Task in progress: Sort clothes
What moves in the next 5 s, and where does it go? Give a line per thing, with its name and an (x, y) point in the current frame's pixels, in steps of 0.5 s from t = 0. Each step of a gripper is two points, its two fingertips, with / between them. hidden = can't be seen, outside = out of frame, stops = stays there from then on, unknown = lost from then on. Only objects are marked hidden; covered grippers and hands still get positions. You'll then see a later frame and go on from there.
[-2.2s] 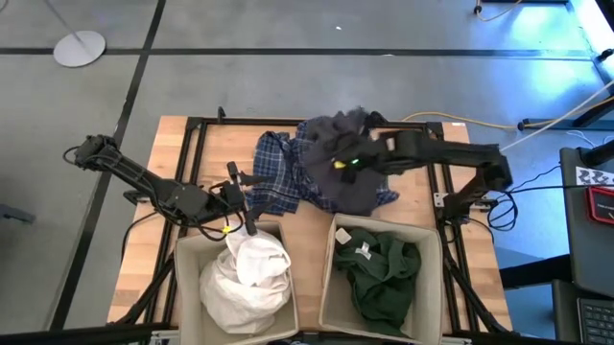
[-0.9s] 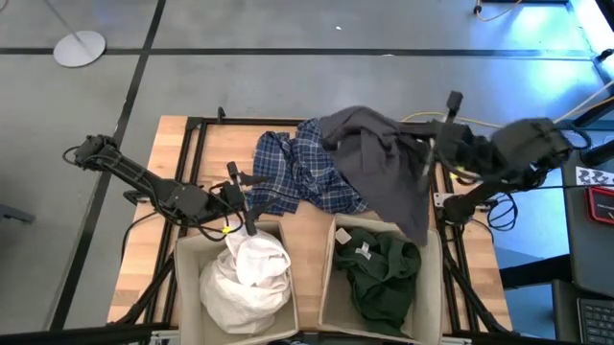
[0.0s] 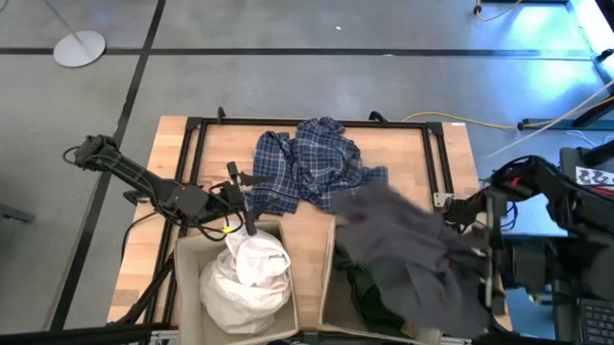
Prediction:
dark gray garment: (413, 257) (427, 264) (435, 282) (422, 266) (394, 248) (382, 242) (386, 245) (389, 247) (393, 250) (396, 252) (397, 253)
beige fabric bin: (382, 279) (382, 279) (382, 279) (382, 279) (382, 279) (382, 276) (388, 259) (393, 255) (398, 254) (401, 255) (403, 257)
robot's right gripper: (435, 249)/(435, 247) (452, 256)/(453, 254) (475, 281)/(474, 279) (437, 251)/(437, 249) (385, 217)/(385, 216) (375, 233)/(375, 232) (364, 253)/(364, 252) (378, 258)/(378, 257) (377, 259)/(378, 254) (383, 270)/(384, 256) (379, 246)/(381, 231)

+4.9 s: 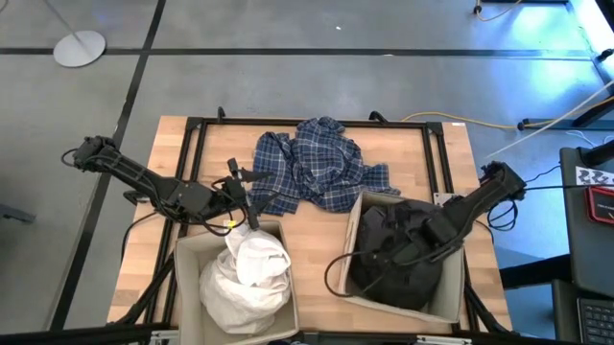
dark gray garment: (397, 253) (397, 254) (398, 253) (406, 271) stops
beige fabric bin: (403, 257) (403, 257) (403, 257) (413, 276) stops
robot's right gripper: (381, 256)/(382, 241) (366, 181)/(371, 168) (377, 188)/(380, 175) (381, 212)/(381, 198) (338, 175)/(342, 162) (320, 174)/(325, 163) (321, 181)/(326, 171) (318, 182)/(327, 167) (315, 187)/(322, 174) (318, 183)/(318, 182) (319, 172)/(319, 172)

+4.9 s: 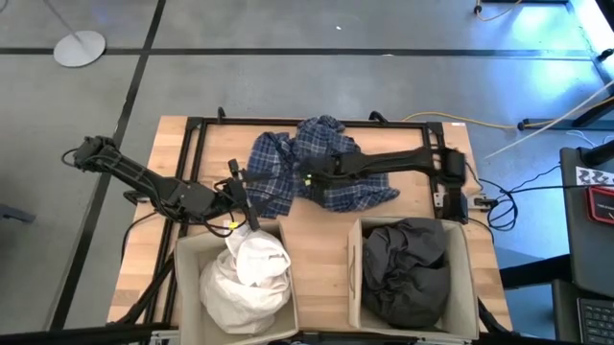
blue plaid shirt: (313, 169) (310, 171) (334, 168) (366, 140) (397, 145) (400, 189) (388, 211) (376, 225) (374, 233) (377, 238) (379, 240)
robot's right gripper: (319, 176)/(319, 176) (330, 146)/(330, 146) (362, 117)/(362, 117) (396, 87)/(396, 87) (422, 87)/(422, 87) (435, 134)/(435, 133) (425, 175)/(425, 174) (408, 210)/(408, 209) (409, 243)/(409, 243) (409, 249)/(409, 249) (409, 257)/(413, 248)

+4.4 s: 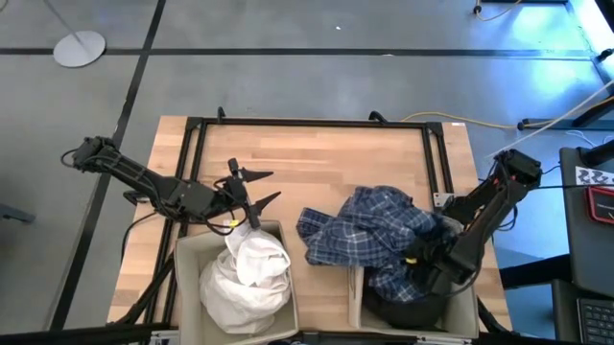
robot's right gripper: (409, 250)/(409, 250) (407, 253)/(409, 247) (422, 265)/(426, 253) (397, 255)/(400, 240) (380, 257)/(381, 242) (372, 284)/(369, 271) (390, 270)/(391, 258) (409, 286)/(411, 276) (408, 255)/(409, 246) (412, 226)/(416, 215) (395, 200)/(396, 185)

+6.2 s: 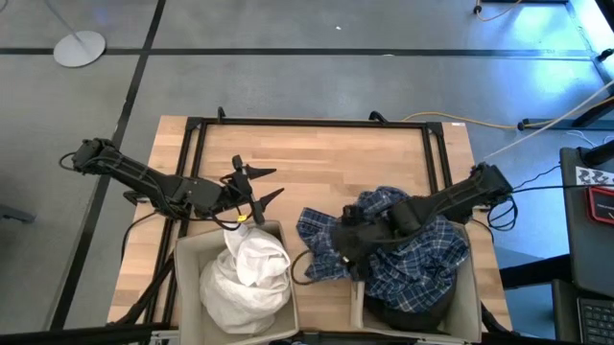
robot's right gripper: (341, 262)/(339, 235) (347, 260)/(345, 237) (353, 233)/(353, 232) (380, 225)/(380, 225) (410, 251)/(410, 251) (416, 257)/(416, 257) (414, 261)/(414, 261) (417, 268)/(420, 260) (424, 272)/(427, 262) (394, 255)/(396, 243) (358, 239)/(359, 227)

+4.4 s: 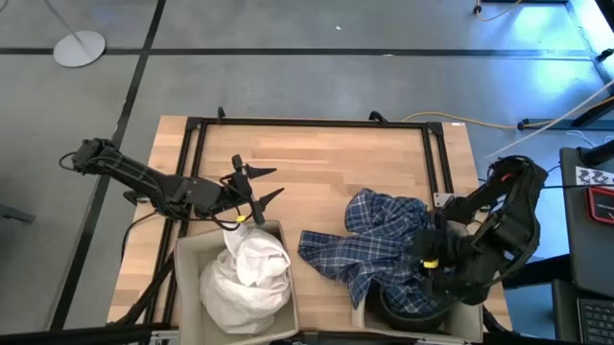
blue plaid shirt: (386, 249) (388, 249) (389, 249) (390, 248) (392, 247) (399, 252) (406, 257) (413, 262) (406, 263) (400, 264) (404, 267)
robot's right gripper: (404, 263)/(406, 251) (364, 237)/(365, 225) (350, 249)/(349, 235) (357, 249)/(359, 222) (360, 237)/(361, 223) (370, 215)/(370, 213) (398, 234)/(398, 234) (432, 255)/(432, 254) (415, 256)/(415, 255) (406, 255)/(407, 254) (424, 264)/(428, 256)

